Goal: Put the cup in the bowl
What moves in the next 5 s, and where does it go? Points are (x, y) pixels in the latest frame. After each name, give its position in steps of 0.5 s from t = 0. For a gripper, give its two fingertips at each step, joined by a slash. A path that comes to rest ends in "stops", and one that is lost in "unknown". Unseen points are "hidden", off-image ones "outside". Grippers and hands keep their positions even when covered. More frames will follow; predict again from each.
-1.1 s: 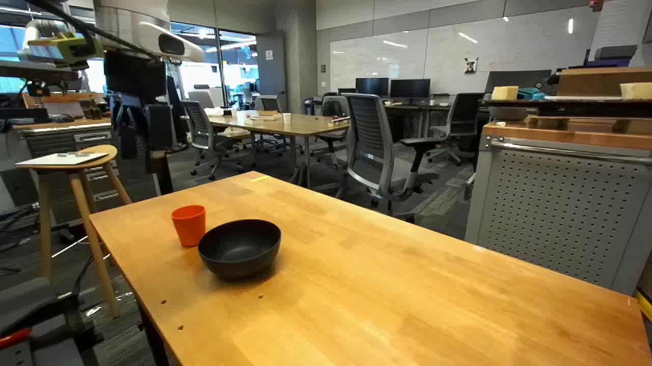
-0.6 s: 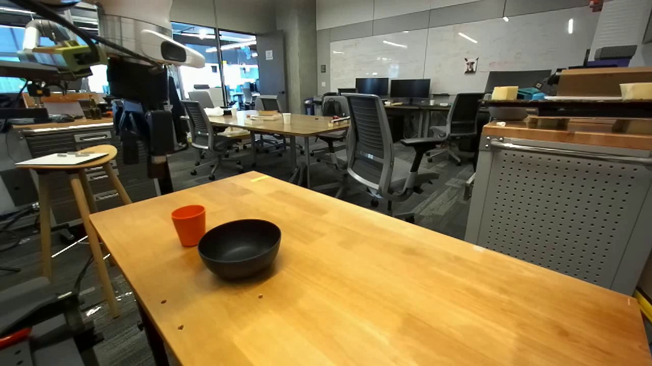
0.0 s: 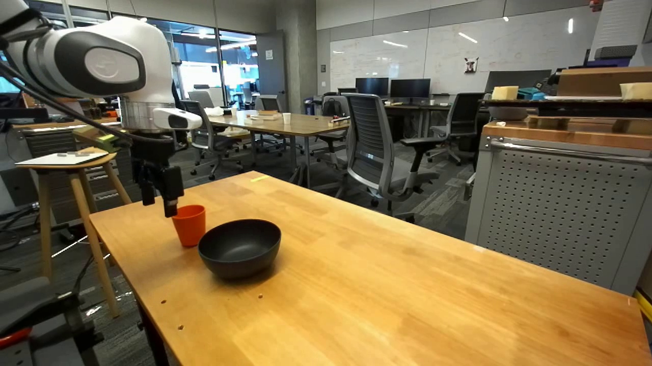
orange cup: (189, 226) (191, 226) (192, 224) (198, 204) (203, 184) (220, 176) (232, 208) (224, 240) (228, 241) (231, 242) (233, 242)
gripper: (172, 216)/(150, 206) (197, 207)/(176, 203) (211, 221)/(190, 219) (212, 231)/(194, 229) (213, 208)/(197, 207) (244, 167)/(232, 170) (250, 216)/(242, 214) (237, 255)/(230, 247) (244, 243)/(232, 235) (246, 185)/(232, 182) (219, 150)/(200, 151)

